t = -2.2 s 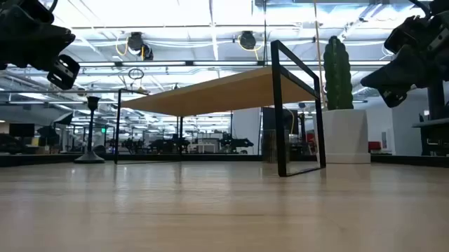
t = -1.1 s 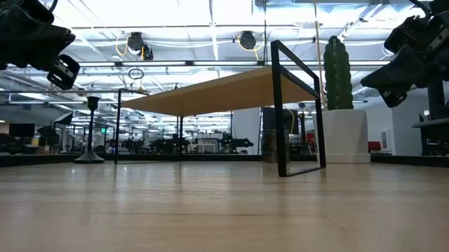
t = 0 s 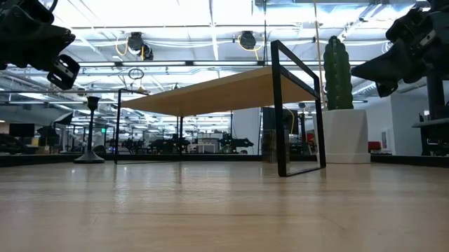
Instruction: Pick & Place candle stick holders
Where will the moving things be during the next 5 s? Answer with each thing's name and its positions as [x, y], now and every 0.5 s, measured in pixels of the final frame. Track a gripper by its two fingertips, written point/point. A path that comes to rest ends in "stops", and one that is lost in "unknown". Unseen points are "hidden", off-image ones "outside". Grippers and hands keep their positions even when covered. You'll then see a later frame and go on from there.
robot's left gripper: [71, 37]/[67, 34] [80, 42]/[77, 39] [103, 32]/[102, 29] [102, 26]/[103, 24] outside outside outside [135, 33]/[137, 32] [111, 73]/[113, 72] [97, 83]/[100, 83] [84, 84]/[92, 84]
robot's right gripper: [350, 74]/[350, 75] [348, 59]/[347, 59] [347, 55]/[347, 55] [343, 63]/[343, 63] stops

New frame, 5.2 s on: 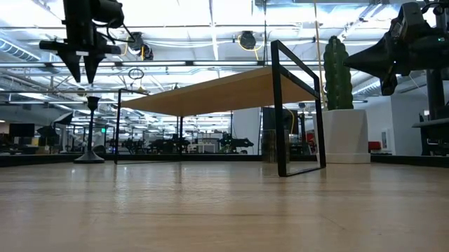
black candlestick holder: [91, 130] [91, 130] [91, 130] [91, 130] [91, 130] [91, 130] [91, 130] [80, 122] [83, 109] [102, 70] [125, 40]
robot's left gripper: [79, 83]/[91, 84] [87, 84]/[100, 84] [85, 91]/[98, 92] [78, 95]/[92, 96] [77, 102]/[90, 104] [79, 108]/[92, 109] [86, 109]/[88, 109] [83, 97]/[84, 97] [80, 84]/[80, 84] [92, 46]/[92, 46] [110, 16]/[110, 16]

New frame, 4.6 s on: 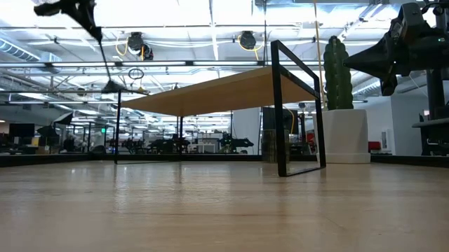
black candlestick holder: [106, 61] [130, 34] [163, 39] [175, 57] [171, 63] [174, 70] [177, 74] stops
robot's left gripper: [95, 38]/[95, 37] [116, 15]/[117, 14] [150, 20]/[151, 19] [165, 36]/[165, 36] [164, 43]/[164, 43] [169, 55]/[170, 55] [172, 56]/[176, 54] [173, 52]/[180, 47] [163, 2]/outside outside outside

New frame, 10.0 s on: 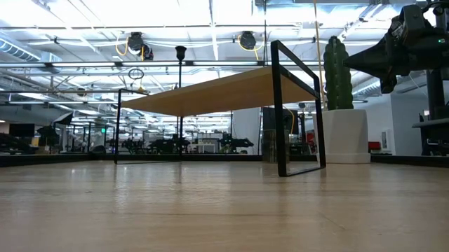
black candlestick holder: hidden hidden [126, 43] [224, 8] [196, 14] [184, 26] [175, 49] [168, 60] [162, 54] [156, 59] [152, 63]
robot's left gripper: outside outside outside outside outside [168, 7]/[169, 6] [163, 28]/[164, 27] [158, 42]/[159, 41] [150, 32]/[151, 31] [149, 29]/[149, 28] [143, 45]/[144, 44]

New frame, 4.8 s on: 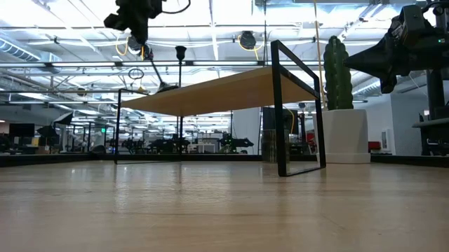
robot's left gripper: [144, 42]/[145, 42] [140, 44]/[141, 44] [140, 43]/[141, 42] [139, 44]/[142, 42] [138, 45]/[142, 43] [145, 39]/[149, 37] [157, 33]/[160, 29] [146, 16]/[149, 12] outside [120, 36]/[128, 30] [125, 46]/[140, 41]

